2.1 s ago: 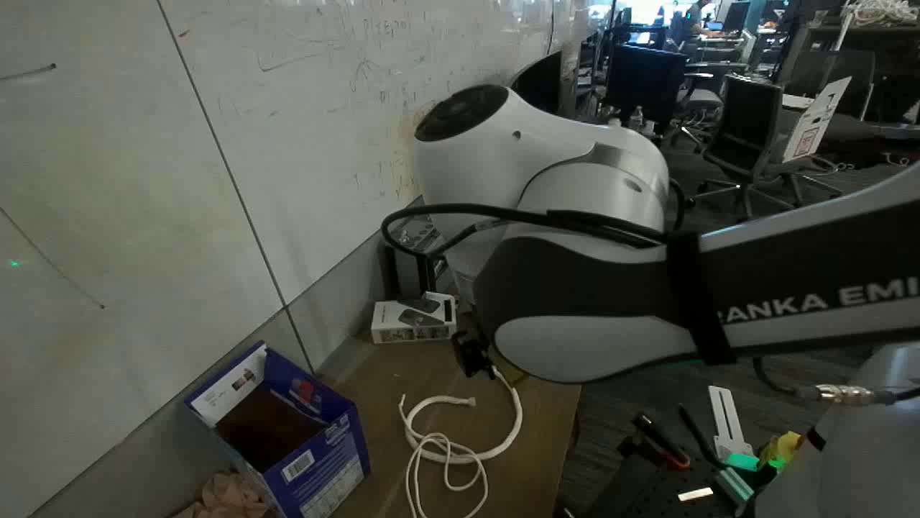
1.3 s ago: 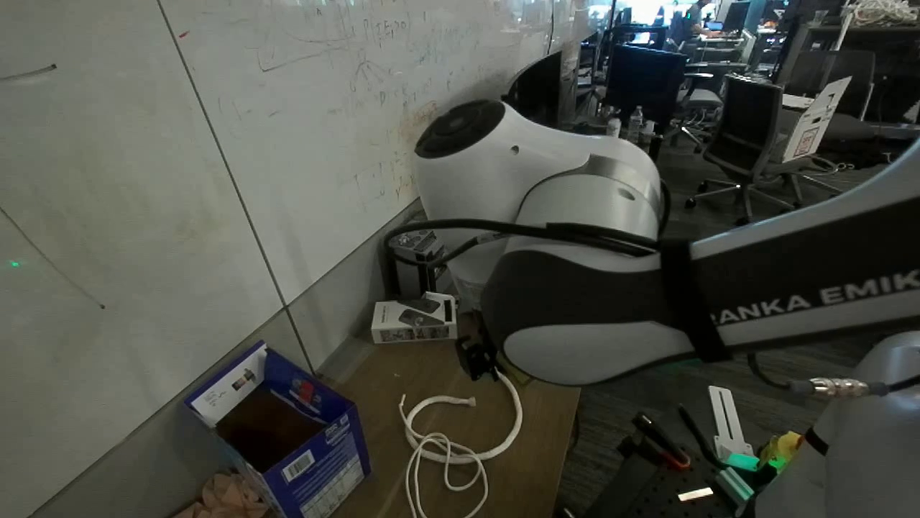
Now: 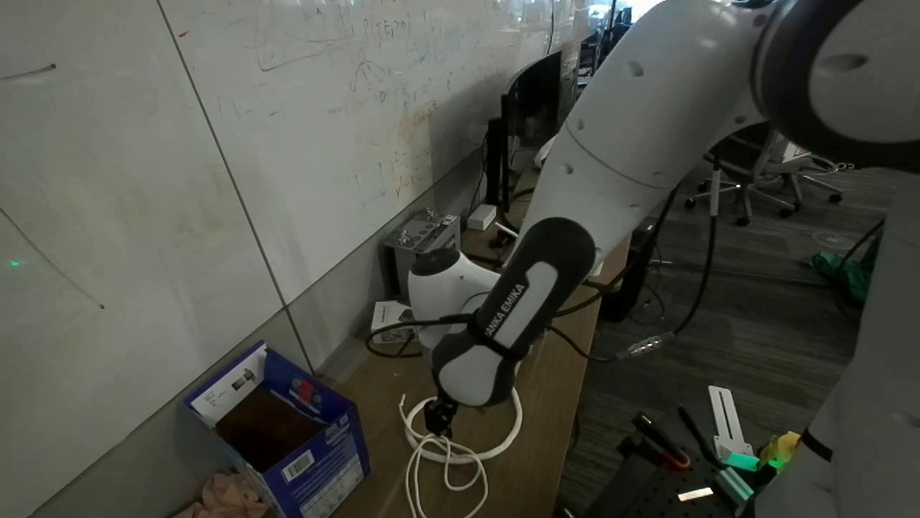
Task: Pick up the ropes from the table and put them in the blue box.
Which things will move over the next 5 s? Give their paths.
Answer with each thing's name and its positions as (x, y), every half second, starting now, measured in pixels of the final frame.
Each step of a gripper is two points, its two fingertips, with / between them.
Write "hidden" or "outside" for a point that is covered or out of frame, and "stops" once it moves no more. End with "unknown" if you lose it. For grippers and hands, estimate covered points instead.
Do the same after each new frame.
thin white rope: (443, 476) (443, 476) (443, 476) (443, 476) (443, 476) (443, 476) (443, 476) (443, 476) (443, 475) (442, 474) (430, 459)
gripper: (474, 398)/(448, 434) (464, 416)/(438, 451) (467, 428)/(443, 463) (464, 434)/(441, 468) (458, 431)/(435, 465) (454, 433)/(432, 466) (453, 432)/(431, 466) (454, 432)/(432, 464) (445, 441)/(435, 455) (443, 446)/(440, 450) (428, 429)/(425, 433)

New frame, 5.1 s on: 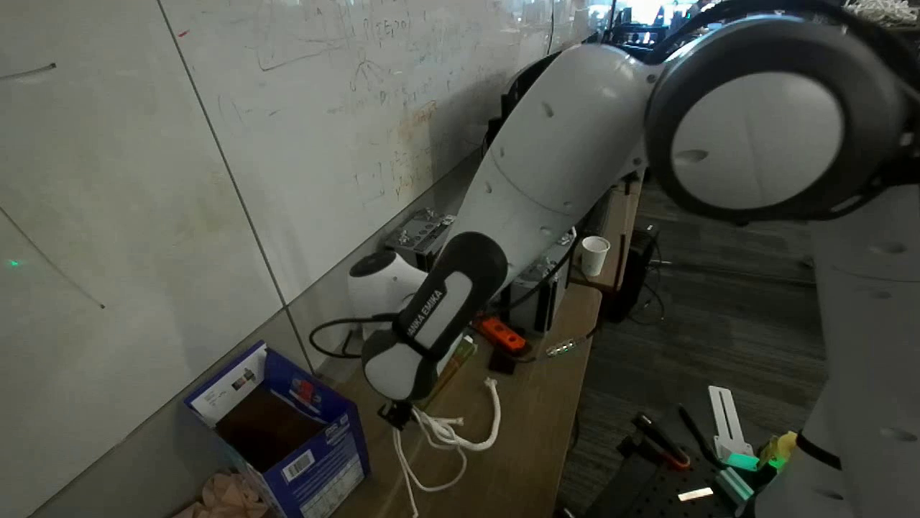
thick white rope: (460, 419) (411, 393) (352, 360) (292, 327) (267, 315) (264, 322) (277, 368) (292, 427) stops
thin white rope: (427, 455) (386, 403) (327, 354) (262, 316) (236, 304) (237, 312) (276, 355) (323, 408) stops
gripper: (419, 418)/(416, 422) (389, 369)/(384, 374) (334, 301)/(327, 306) (255, 252)/(247, 257) (229, 252)/(221, 256) (235, 265)/(228, 269) (241, 265)/(221, 279) (259, 254)/(207, 291) (301, 232)/(241, 274) (336, 291)/(278, 311) (364, 318)/(315, 321)

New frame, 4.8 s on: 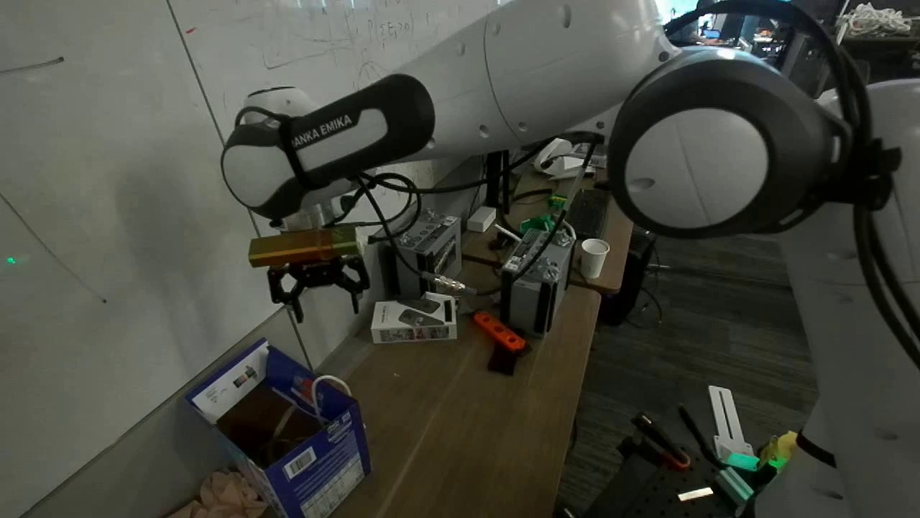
thin white rope: (316, 409) (316, 409) (316, 409) (315, 410) (312, 413) (311, 414) (310, 413) (304, 413) (287, 422) (269, 431) (258, 435)
gripper: (357, 310)/(305, 319) (365, 339)/(321, 333) (364, 384)/(328, 367) (358, 408)/(325, 387) (355, 411)/(324, 389) (350, 411)/(329, 395) (342, 408)/(339, 406) (337, 398)/(333, 396) (307, 389)/(303, 387) (269, 398)/(265, 397) (248, 402)/(244, 401)

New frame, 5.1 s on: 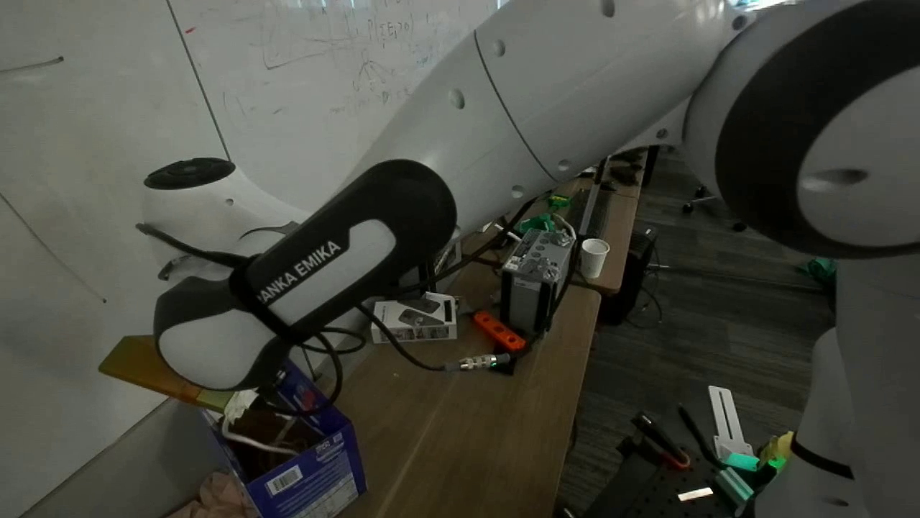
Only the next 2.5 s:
thin white rope: (256, 436) (266, 440) (275, 444) (283, 448) stops
gripper: (254, 403)/(246, 400) (310, 403)/(268, 402) (401, 376)/(339, 403) (512, 347)/(464, 402) (563, 320)/(526, 373) (591, 320)/(562, 372)

